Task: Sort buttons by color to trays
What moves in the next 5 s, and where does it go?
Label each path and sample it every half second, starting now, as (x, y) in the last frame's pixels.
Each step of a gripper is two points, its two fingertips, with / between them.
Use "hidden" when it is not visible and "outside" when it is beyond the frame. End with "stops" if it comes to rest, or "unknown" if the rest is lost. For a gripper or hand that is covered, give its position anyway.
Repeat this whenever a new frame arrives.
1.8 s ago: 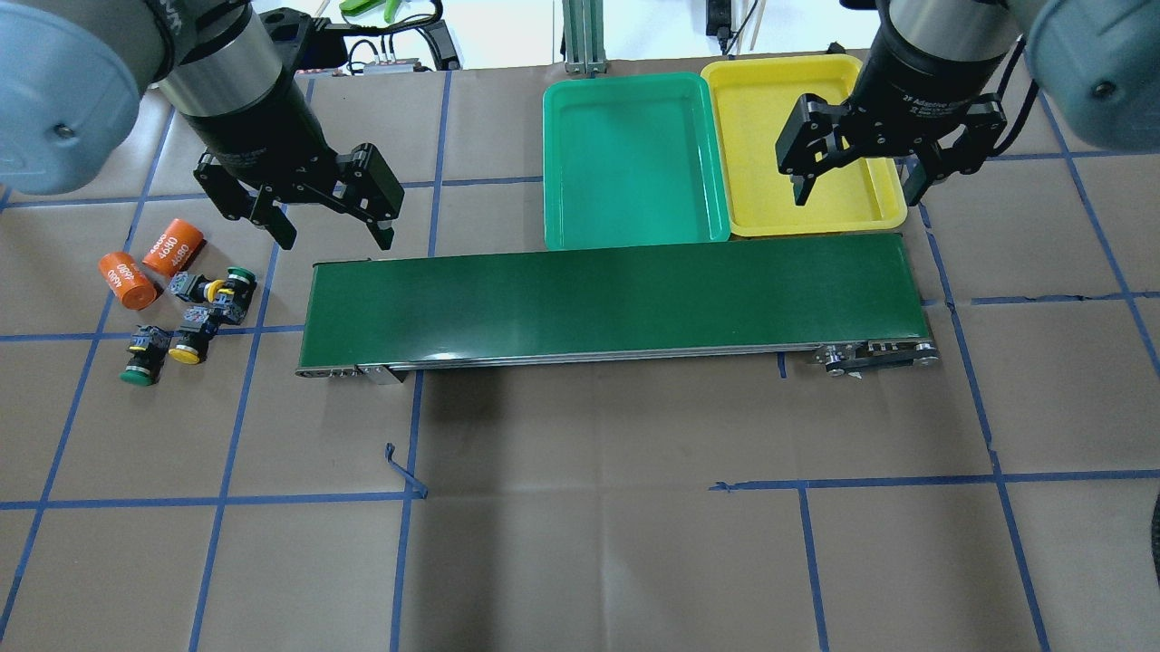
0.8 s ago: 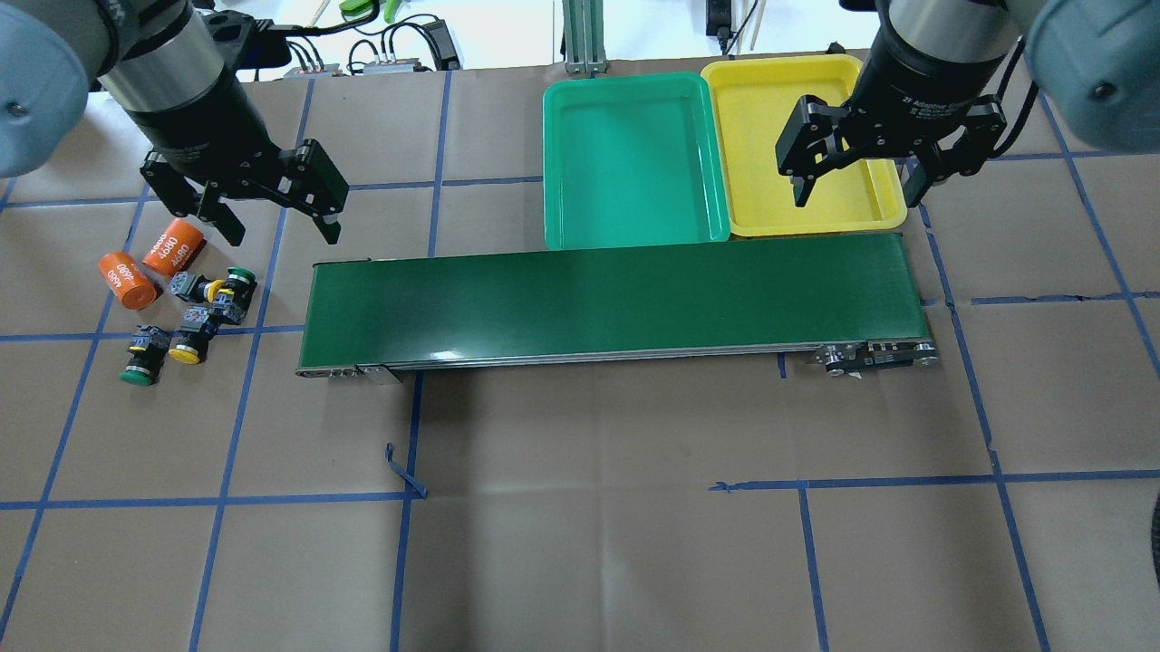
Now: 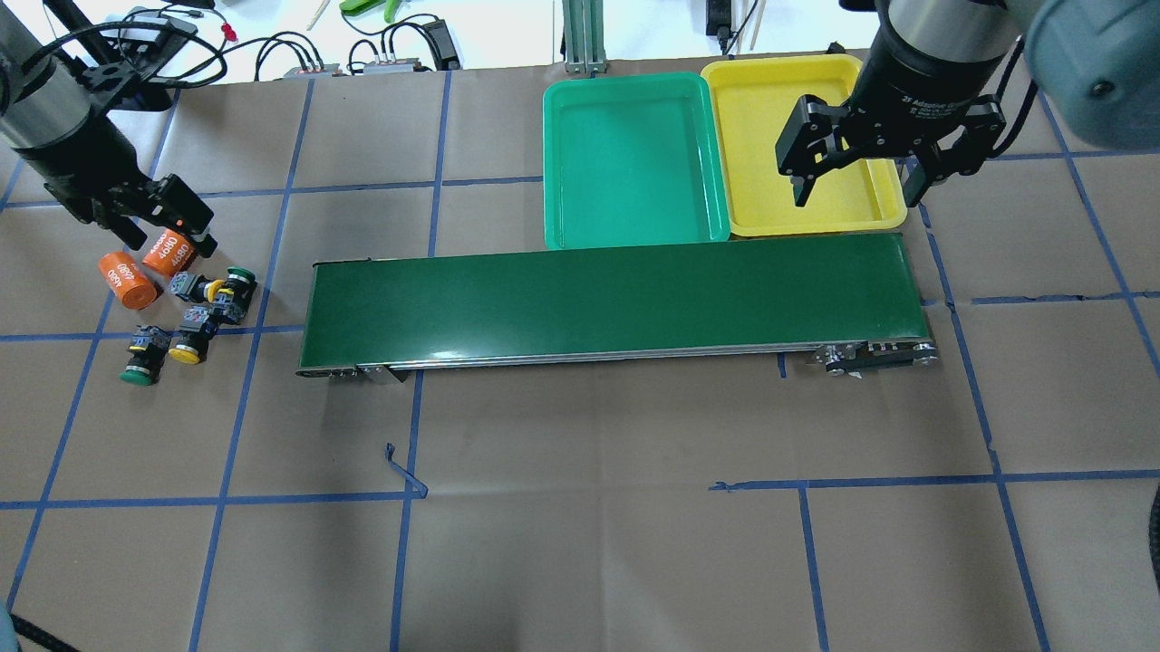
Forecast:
orange cylinder: (174, 246) (174, 246) (174, 246) (174, 250) (172, 253) (191, 229) (237, 212) (332, 229) (374, 266) (410, 284) (461, 313)
robot's left gripper: (140, 252)/(203, 258) (103, 252)/(162, 258) (99, 222)/(150, 236) (149, 225)/(191, 242) (176, 238)/(205, 251) (175, 229)/(197, 239) (250, 189)/(267, 207) (352, 226)/(355, 253) (397, 255)/(396, 284) (422, 272)/(422, 309) (376, 235)/(389, 290)
robot's right gripper: (803, 197)/(903, 199) (803, 197)/(903, 199) (803, 197)/(903, 199) (803, 197)/(903, 199) (803, 197)/(903, 199) (803, 197)/(903, 199) (801, 199)/(901, 197) (789, 223)/(880, 200) (786, 268)/(841, 207) (794, 292)/(801, 216) (783, 297)/(772, 223)

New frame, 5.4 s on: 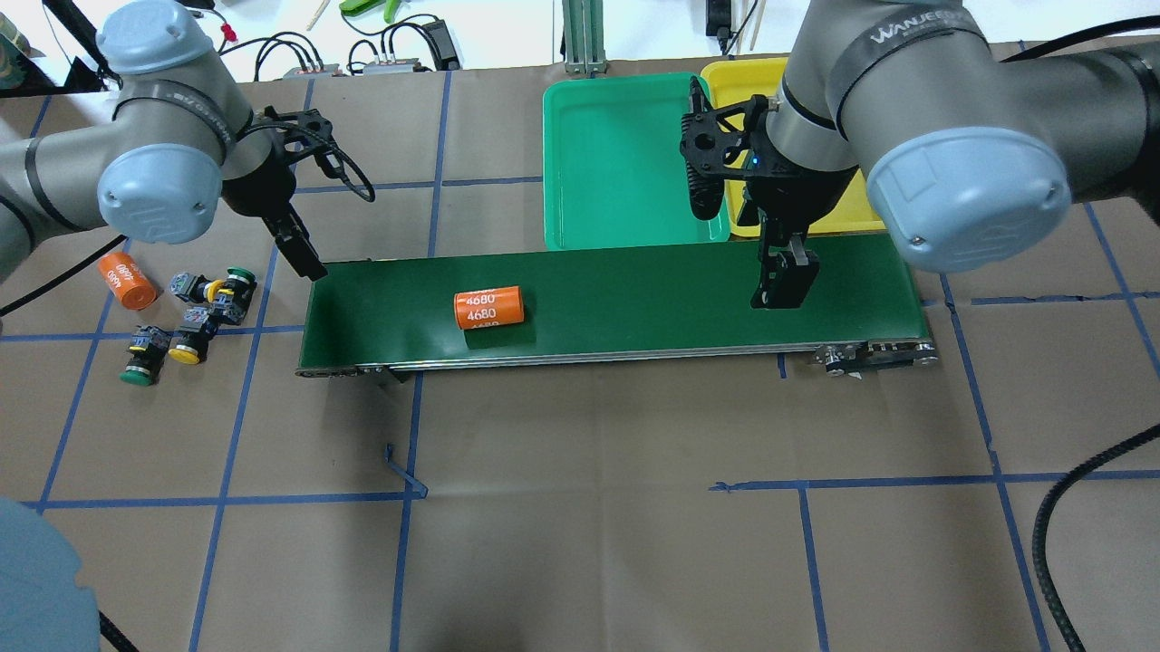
orange cylinder: (489, 308) (525, 288) (547, 288) (601, 299) (632, 294) (687, 292) (728, 289) (765, 287) (802, 285) (844, 284) (888, 283)
orange cylinder: (127, 279) (127, 279) (127, 279) (127, 279) (127, 279) (127, 279) (125, 277) (124, 266) (185, 252) (265, 259) (332, 280)
robot's left gripper: (298, 226)/(323, 274) (206, 239)/(234, 280) (164, 230)/(170, 281) (163, 224)/(140, 277) (143, 237)/(106, 286) (149, 250)/(110, 295) (145, 268)/(116, 304) (129, 262)/(114, 289) (196, 243)/(187, 270) (323, 252)/(320, 280) (384, 284)/(384, 312)

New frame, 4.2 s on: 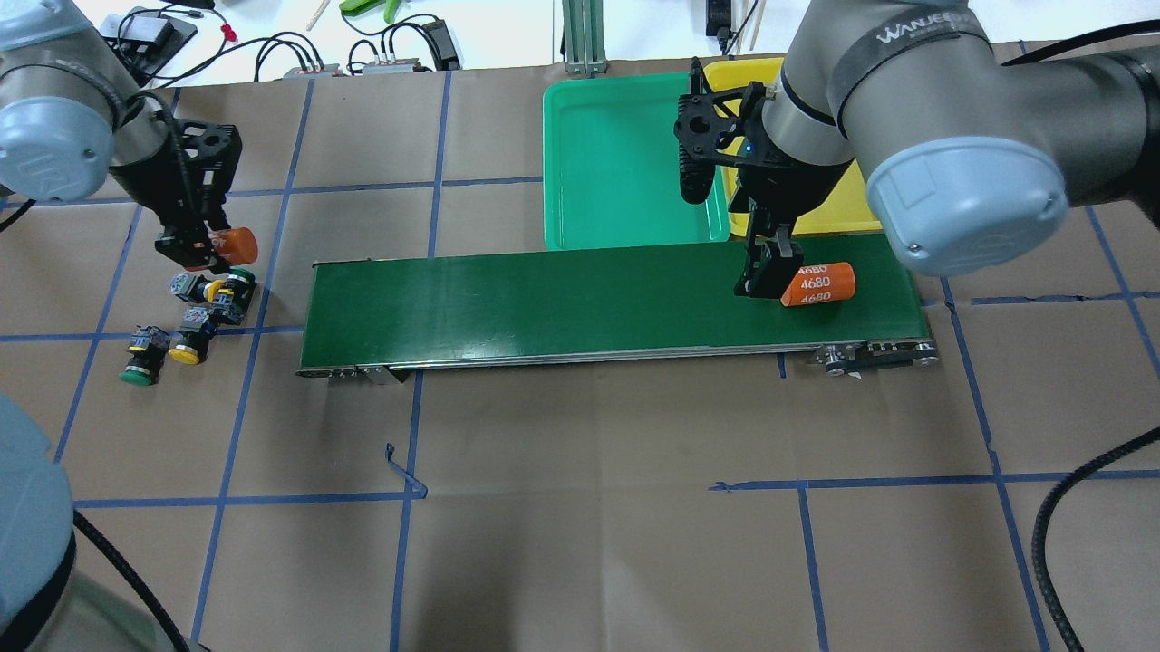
orange cylinder: (817, 284) (861, 284) (905, 283) (961, 287) (991, 293) stops
orange cylinder: (225, 246) (292, 267) (358, 288) (416, 302) (454, 299) (491, 298) (528, 296) (565, 295) (603, 293) (643, 290) (672, 289)
green push button: (145, 355) (145, 355) (145, 355) (145, 355) (145, 355) (145, 355) (145, 352) (144, 347) (143, 328) (220, 279) (316, 269)
robot's left gripper: (245, 244)/(239, 272) (361, 261)/(359, 289) (385, 292)/(385, 323) (323, 267)/(338, 318) (201, 284)/(229, 326) (125, 314)/(161, 345) (116, 336)/(152, 361) (134, 350)/(164, 369) (136, 336)/(150, 346) (202, 274)/(211, 290) (340, 268)/(341, 288)

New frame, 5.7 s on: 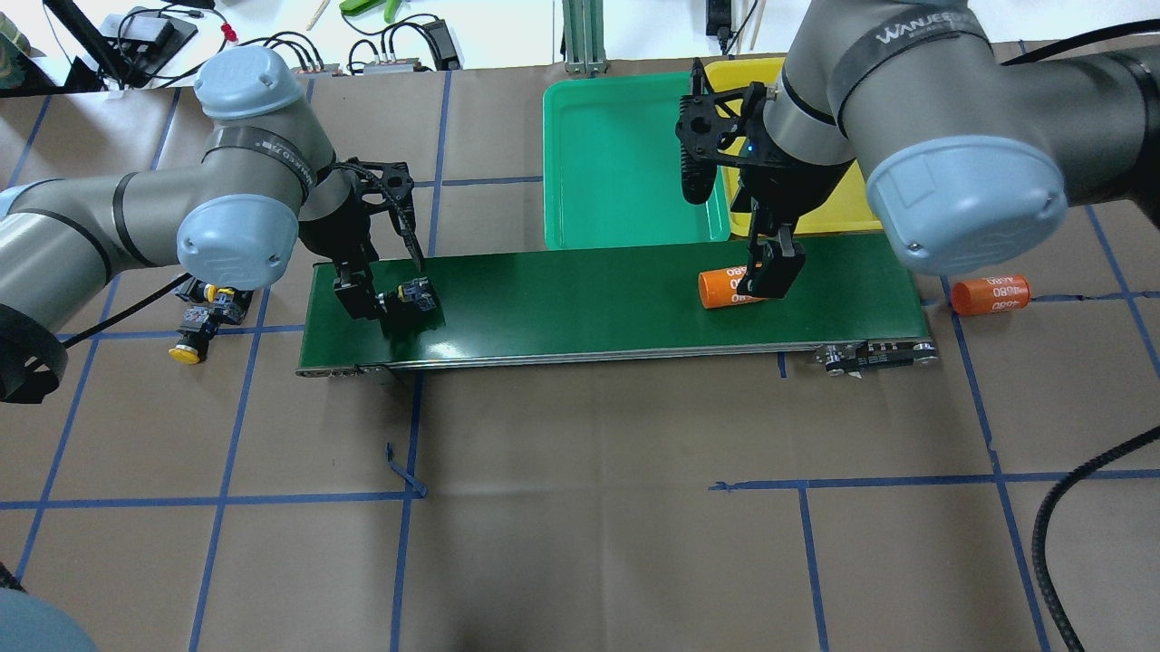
orange cylinder: (734, 286) (779, 284) (819, 281) (851, 279) (883, 277) (906, 275) hidden hidden hidden hidden (917, 234)
green push button: (406, 301) (444, 299) (481, 297) (514, 295) (546, 293) (580, 292) (618, 293) (657, 284) (683, 257) (667, 229) (652, 202)
robot's left gripper: (374, 265)/(380, 312) (337, 262)/(385, 298) (327, 256)/(405, 268) (312, 251)/(398, 255) (301, 253)/(390, 255) stops
robot's right gripper: (746, 288)/(741, 212) (746, 288)/(741, 212) (744, 287)/(739, 212) (707, 265)/(703, 191) (641, 254)/(638, 186) (603, 285)/(598, 224) (644, 312)/(633, 256) (683, 295)/(676, 266) (716, 245)/(710, 223) (695, 170)/(692, 147) (658, 176)/(657, 155)

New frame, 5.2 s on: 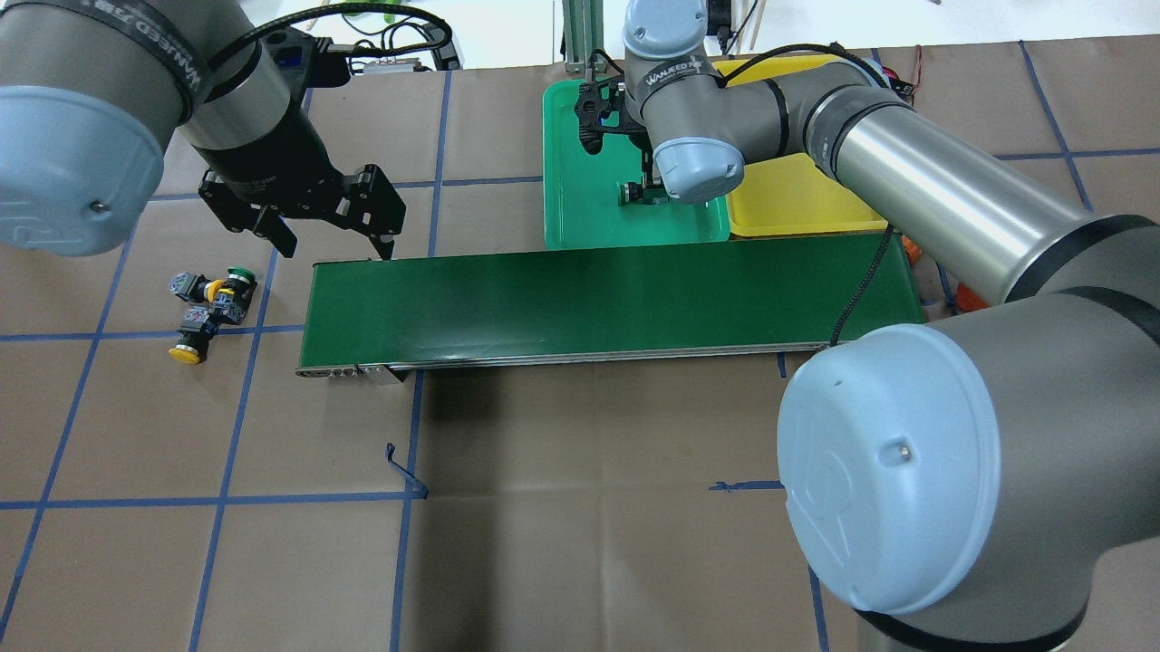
yellow push button: (192, 337) (192, 337) (192, 337) (193, 337) (194, 337) (195, 337) (194, 325) (201, 297) (292, 285) (361, 301) (408, 313)
robot's left gripper: (301, 252)/(389, 253) (277, 244)/(364, 247) (177, 240)/(250, 247) (128, 254)/(191, 263) (149, 309)/(202, 318) (177, 338)/(222, 346) (187, 329)/(205, 334) (203, 294)/(217, 306) (317, 277)/(323, 296) (352, 283)/(355, 304) (280, 256)/(305, 305)
robot's right gripper: (655, 185)/(655, 151) (676, 184)/(674, 124) (714, 231)/(706, 164) (708, 238)/(700, 167) stops

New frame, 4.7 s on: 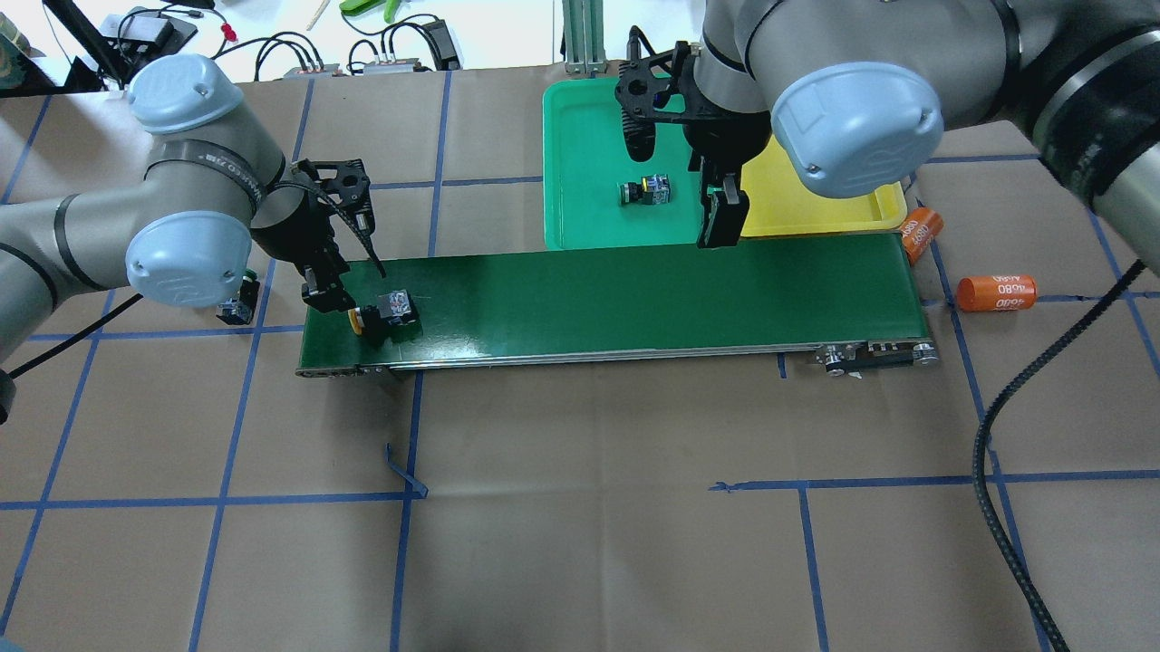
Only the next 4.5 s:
yellow push button: (382, 315) (426, 312) (451, 310) (490, 308) (535, 306) (573, 308) (604, 306) (649, 288) (729, 232) (780, 176)
green push button: (237, 297) (237, 297) (237, 297) (237, 297) (237, 297) (254, 275) (300, 269) (352, 270) (418, 290) (453, 292)
robot's left gripper: (340, 272)/(347, 303) (245, 259)/(283, 297) (214, 280)/(271, 291) (219, 309)/(271, 315) (220, 304)/(252, 308) (223, 271)/(244, 277) (288, 262)/(304, 277) (369, 280)/(371, 300) (375, 261)/(377, 311) (277, 232)/(284, 287)
robot's right gripper: (708, 241)/(699, 171) (706, 242)/(699, 171) (683, 249)/(676, 181) (641, 270)/(631, 204) (577, 296)/(571, 232) (575, 319)/(566, 259) (630, 322)/(620, 270) (678, 296)/(672, 269) (744, 244)/(737, 216) (808, 167)/(803, 140)

